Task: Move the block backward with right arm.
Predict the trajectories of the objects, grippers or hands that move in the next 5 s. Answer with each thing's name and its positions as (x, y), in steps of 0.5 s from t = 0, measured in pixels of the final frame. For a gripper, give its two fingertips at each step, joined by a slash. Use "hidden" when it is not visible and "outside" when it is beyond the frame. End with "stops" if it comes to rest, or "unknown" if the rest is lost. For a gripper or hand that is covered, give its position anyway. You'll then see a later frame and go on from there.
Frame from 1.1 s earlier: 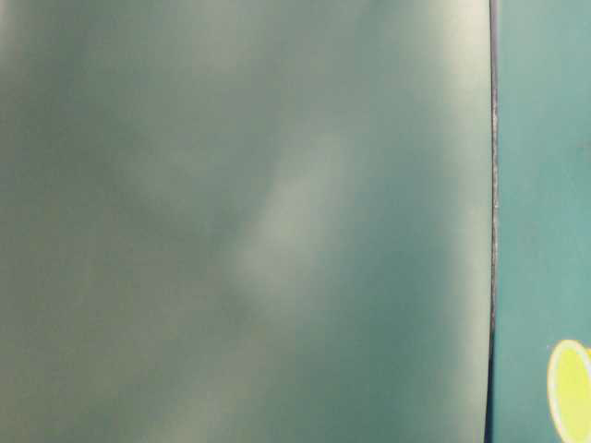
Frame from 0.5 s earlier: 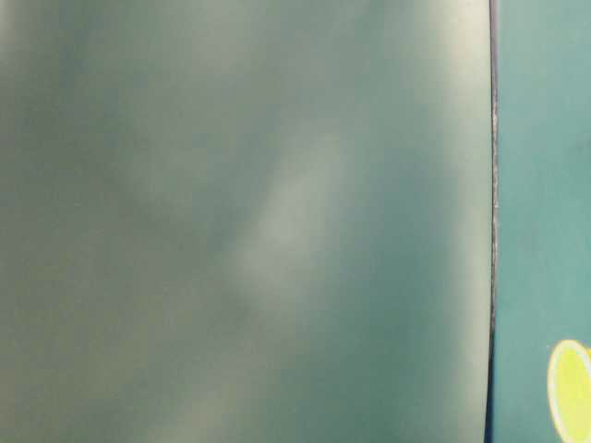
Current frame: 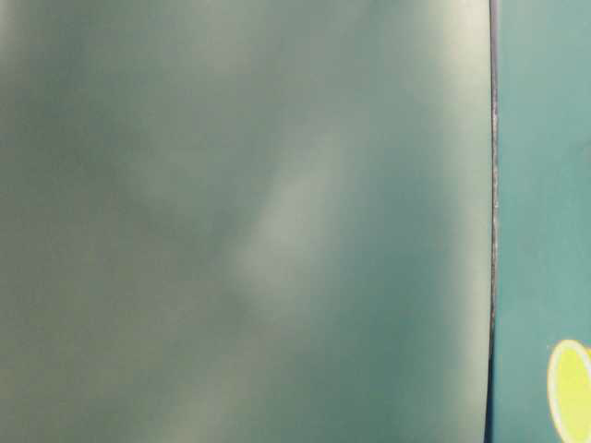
orange block: hidden hidden hidden hidden hidden hidden hidden (470, 112) (454, 120) (427, 134) (408, 134)
gripper: outside (492, 90)/(472, 106) outside outside outside outside outside (482, 123)/(464, 121) (465, 132)/(450, 129) (435, 147)/(425, 144) (413, 148)/(408, 143)

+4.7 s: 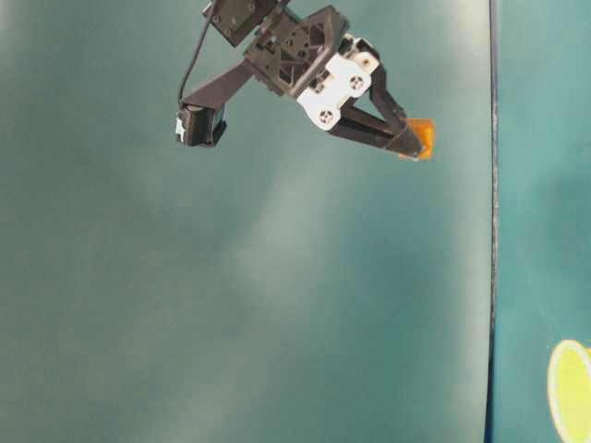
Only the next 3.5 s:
orange block: (416, 138) (402, 131) (396, 127) stops
gripper: (421, 151)/(414, 148) (408, 145)/(403, 139) (401, 141)/(398, 135) stops

